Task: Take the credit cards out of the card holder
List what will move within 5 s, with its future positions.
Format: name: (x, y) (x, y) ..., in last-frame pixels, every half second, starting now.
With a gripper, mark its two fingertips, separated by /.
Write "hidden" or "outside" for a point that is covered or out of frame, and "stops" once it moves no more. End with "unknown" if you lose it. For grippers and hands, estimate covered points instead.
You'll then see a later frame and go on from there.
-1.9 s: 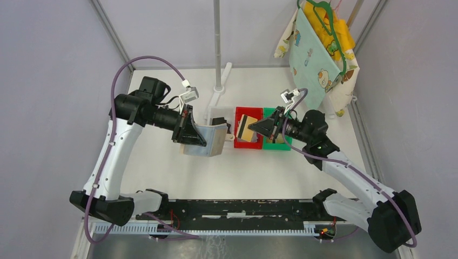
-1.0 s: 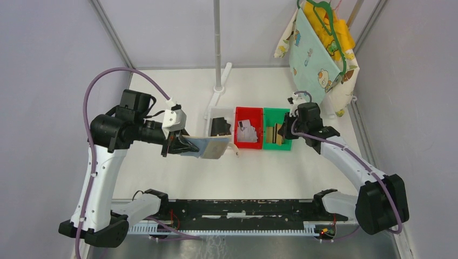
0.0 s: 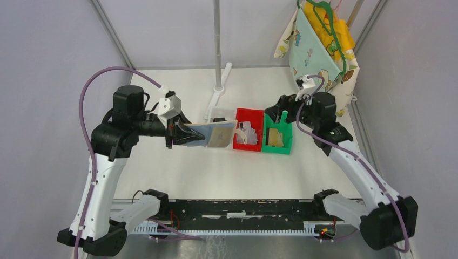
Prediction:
card holder: (210, 134) (210, 126) (210, 127) (210, 129) (210, 131) (210, 134) (206, 131) (204, 125) (212, 117) (210, 119) (205, 125)
gold credit card: hidden hidden hidden hidden hidden hidden hidden (195, 131) (205, 120) (203, 122) (197, 127)
black credit card: hidden hidden hidden hidden hidden (224, 133) (219, 132) (215, 126) (224, 116) (221, 118) (217, 124)
robot's left gripper: (205, 135)/(205, 136) (207, 127)/(207, 128) (206, 128)/(206, 129) (205, 131)/(205, 132) (205, 132)/(205, 133) (205, 132)/(205, 133) (203, 122)/(203, 128) (201, 119)/(204, 136) (200, 108)/(206, 132) (204, 119)/(207, 141) (205, 120)/(207, 140)
robot's right gripper: (265, 110)/(281, 106) (250, 140)/(251, 118) (234, 139)/(234, 117) (233, 132)/(233, 119) (229, 133)/(230, 122) (222, 142)/(221, 129) (209, 131)/(209, 130) (217, 119)/(217, 118) (228, 113)/(228, 112) (222, 118)/(222, 118) (214, 125)/(214, 124)

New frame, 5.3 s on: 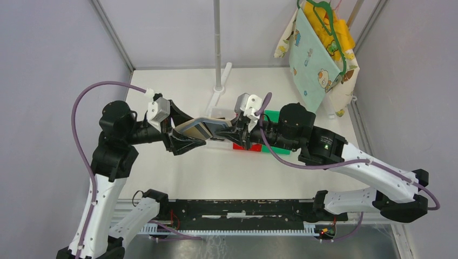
card holder: (205, 129) (208, 129) (212, 127) (212, 125) (214, 122) (211, 122) (208, 127) (208, 127) (208, 127) stops
gold credit card: (195, 131) (196, 131) (197, 127) (197, 125) (201, 122) (202, 120) (200, 125) (200, 125) (201, 125) (203, 128) (207, 130)
black credit card: (217, 129) (220, 129) (223, 127) (223, 127) (224, 125) (222, 127) (220, 132) (220, 132) (220, 132) (223, 134) (225, 136)
robot's left gripper: (204, 124)/(206, 140) (204, 131)/(205, 141) (203, 124)/(205, 130) (205, 126)/(206, 128) (208, 119)/(209, 120) (207, 126)/(207, 127) (205, 127)/(206, 128) (205, 128)/(205, 128) (206, 128)/(206, 129) (208, 131)/(208, 132) (209, 134)/(209, 135)
robot's right gripper: (216, 129)/(216, 128) (217, 128)/(217, 127) (220, 126)/(220, 125) (220, 126)/(220, 126) (226, 120)/(232, 106) (249, 97)/(258, 88) (219, 130)/(220, 123) (211, 134)/(212, 129) (208, 136)/(207, 132) (208, 132)/(208, 132) (213, 133)/(213, 133)

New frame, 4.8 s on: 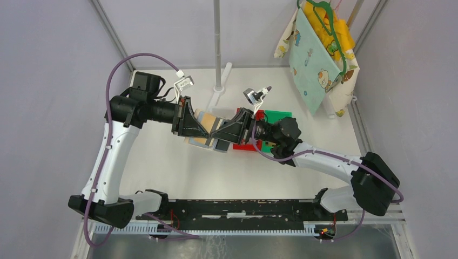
card holder: (210, 131) (210, 129) (210, 129) (210, 128) (209, 127) (208, 126) (207, 124) (207, 124) (207, 124) (208, 122) (209, 120)
gold credit card: (205, 130) (209, 128) (210, 128) (214, 130) (227, 129) (242, 126) (267, 125) (278, 127) (275, 132) (274, 135) (274, 137)
black credit card: (225, 137) (224, 134) (225, 134) (225, 133) (224, 132) (223, 130) (221, 129) (220, 128) (220, 128) (221, 126) (222, 122)
robot's left gripper: (209, 134)/(209, 135) (209, 133)/(209, 133) (209, 131)/(209, 132) (209, 131)/(209, 132) (208, 131)/(208, 131) (207, 128)/(207, 129) (205, 127)/(205, 128) stops
robot's right gripper: (211, 133)/(211, 133) (215, 134)/(214, 132) (213, 129)/(213, 129) (218, 132)/(218, 132) (215, 129)/(215, 129) (239, 126)/(239, 126) (271, 116)/(271, 116) (279, 127)/(279, 127) (271, 130)/(271, 130) (266, 135)/(274, 132) (267, 113)/(282, 107)

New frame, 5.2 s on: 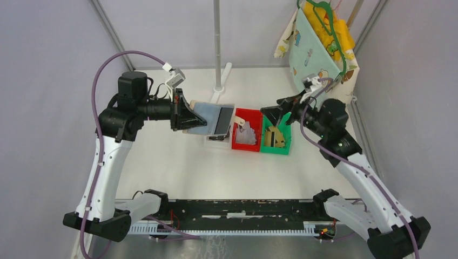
card holder: (210, 119) (211, 104) (213, 89) (211, 89) (210, 89) (210, 92) (211, 95) (212, 107) (213, 118) (211, 119) (209, 119)
black credit card: (223, 121) (226, 104) (230, 87) (229, 86) (228, 85) (228, 88) (228, 92) (220, 102) (215, 112) (212, 112) (210, 111)
robot's left gripper: (207, 121)/(207, 122) (210, 98)/(210, 99) (211, 91)/(211, 92) (211, 92)/(211, 92) (209, 93)/(210, 93) (209, 94)/(210, 95) (209, 98)/(209, 98) (200, 93)/(208, 107) (205, 108)/(208, 118) (208, 124)/(208, 124) (209, 119)/(209, 119)
robot's right gripper: (262, 108)/(277, 101) (252, 123)/(251, 115) (234, 114)/(230, 110) (231, 100)/(223, 97) (220, 99)/(211, 98) (228, 100)/(219, 100) (229, 90)/(226, 89) (216, 85)/(216, 85) (213, 111)/(214, 110) (206, 116)/(206, 114) (228, 122)/(227, 109)

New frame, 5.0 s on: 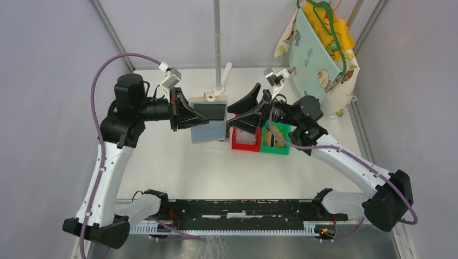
card holder: (209, 119) (208, 116) (208, 113) (211, 113) (216, 115) (219, 120) (221, 127) (219, 131) (218, 132) (217, 124) (215, 115)
black credit card: (210, 112) (208, 107) (206, 102) (206, 105) (207, 108) (208, 116) (210, 125) (207, 129) (206, 130) (207, 123) (205, 113)
robot's left gripper: (209, 119)/(209, 119) (210, 109)/(210, 109) (209, 112)/(209, 112) (207, 109)/(209, 115) (203, 108)/(207, 119) (202, 112)/(206, 121) (205, 122)/(207, 130) (207, 131)/(207, 133) (208, 132)/(208, 133) (207, 119)/(207, 119) (206, 111)/(207, 111)
robot's right gripper: (227, 121)/(226, 108) (222, 121)/(218, 110) (217, 104)/(216, 103) (211, 108)/(211, 108) (213, 102)/(213, 102) (216, 111)/(216, 111) (217, 118)/(217, 118) (215, 123)/(215, 123) (214, 123)/(214, 122) (238, 99)/(242, 88) (223, 122)/(221, 117)

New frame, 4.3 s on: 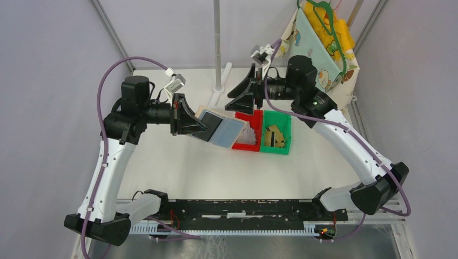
card holder: (218, 128) (216, 119) (214, 111) (212, 110) (210, 109) (209, 109) (210, 111) (209, 112) stops
black credit card: (208, 127) (206, 117) (205, 110) (204, 110) (202, 107) (201, 106) (202, 107) (203, 109) (200, 108) (198, 108) (203, 112)
robot's left gripper: (209, 128)/(209, 128) (206, 112)/(206, 112) (207, 112)/(207, 112) (206, 112)/(207, 112) (205, 110)/(205, 110) (203, 106)/(203, 106) (206, 109)/(206, 109) (207, 112)/(207, 113) (206, 110)/(206, 111) (203, 109)/(204, 110) (206, 115)/(206, 116)
robot's right gripper: (225, 107)/(228, 96) (238, 112)/(237, 103) (216, 125)/(214, 120) (213, 125)/(211, 120) (209, 122)/(208, 117) (204, 112)/(205, 112) (206, 117)/(206, 117) (214, 117)/(214, 116) (211, 113)/(210, 110) (205, 106)/(205, 106) (213, 112)/(213, 112)

